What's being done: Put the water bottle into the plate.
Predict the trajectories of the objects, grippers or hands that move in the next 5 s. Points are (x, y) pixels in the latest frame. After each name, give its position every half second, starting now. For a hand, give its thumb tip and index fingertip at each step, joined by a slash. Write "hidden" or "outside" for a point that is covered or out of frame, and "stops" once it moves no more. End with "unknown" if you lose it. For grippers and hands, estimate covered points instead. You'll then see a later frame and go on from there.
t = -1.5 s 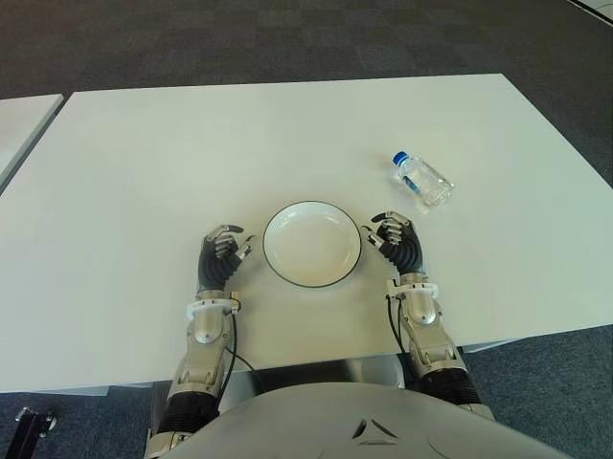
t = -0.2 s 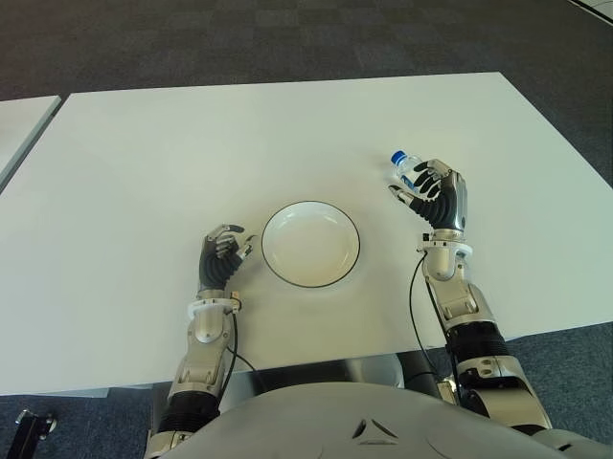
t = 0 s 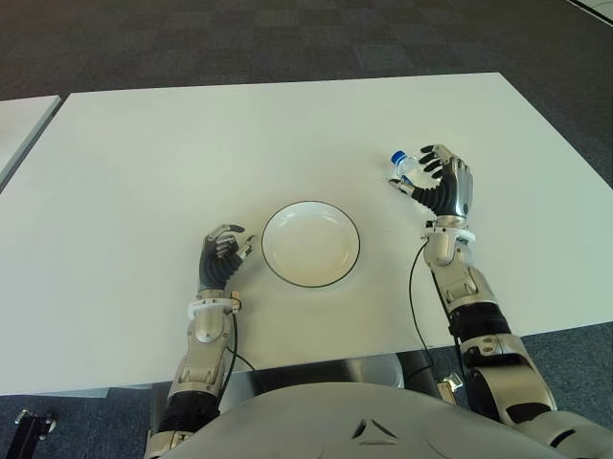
clear water bottle with blue cap: (423, 179) (423, 179) (423, 179) (423, 179) (420, 178) (407, 182) (401, 185) (401, 186) (402, 185) (402, 183) (399, 173)
right robot hand: (389, 181)/(420, 150) (397, 161)/(434, 135) (404, 141)/(447, 120) (400, 169)/(439, 153) (396, 179)/(431, 164) (388, 191)/(420, 168) (386, 201)/(417, 173) (386, 203)/(419, 175) (385, 202)/(420, 177) (385, 198)/(418, 177) (383, 185)/(405, 180)

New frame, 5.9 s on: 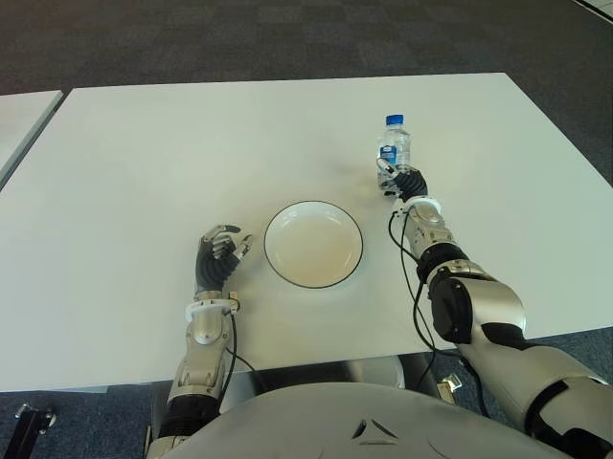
clear water bottle with blue cap: (394, 156) (361, 162) (329, 168) (316, 190) (310, 214) (313, 230) (315, 233) (316, 236) (315, 244) stops
right robot hand: (378, 161)/(381, 185) (350, 179)/(362, 173) (322, 197)/(342, 161) (314, 219)/(328, 174) (317, 241)/(320, 196) (324, 252)/(325, 210) (327, 255)/(327, 210) (328, 257)/(322, 212) (313, 258)/(309, 206) (312, 252)/(309, 203) (311, 246)/(308, 200)

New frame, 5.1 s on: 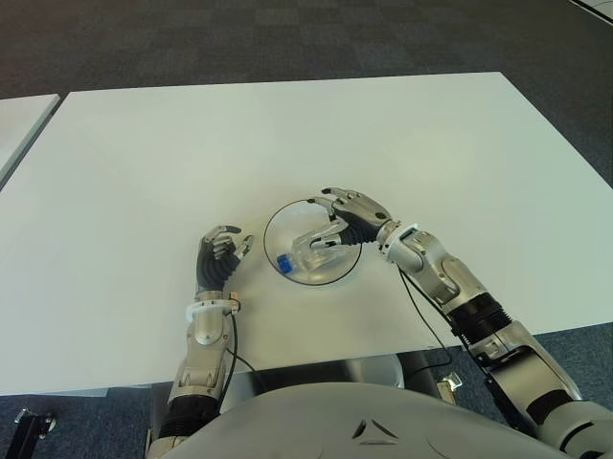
right robot hand: (310, 245)/(307, 200) (319, 226)/(329, 173) (331, 212)/(353, 154) (353, 220)/(387, 167) (362, 218)/(406, 172) (372, 231)/(413, 192) (391, 219)/(413, 201) (389, 217)/(406, 201) (389, 218)/(404, 202) (388, 218)/(401, 204) (387, 219)/(398, 205)

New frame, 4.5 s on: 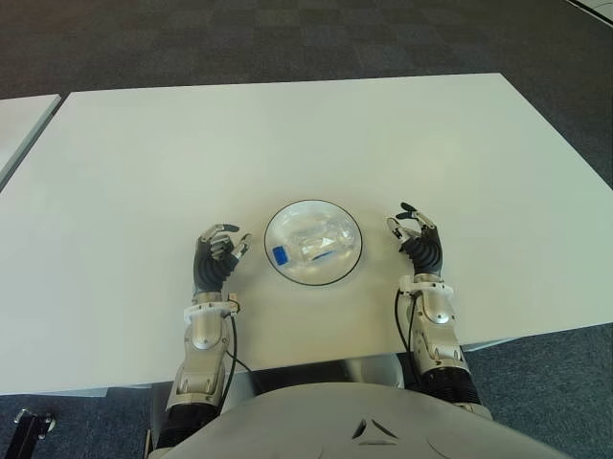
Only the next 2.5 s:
right robot hand: (388, 218)/(401, 204) (387, 219)/(398, 205) (387, 219)/(395, 207) (387, 219)/(394, 208) stops

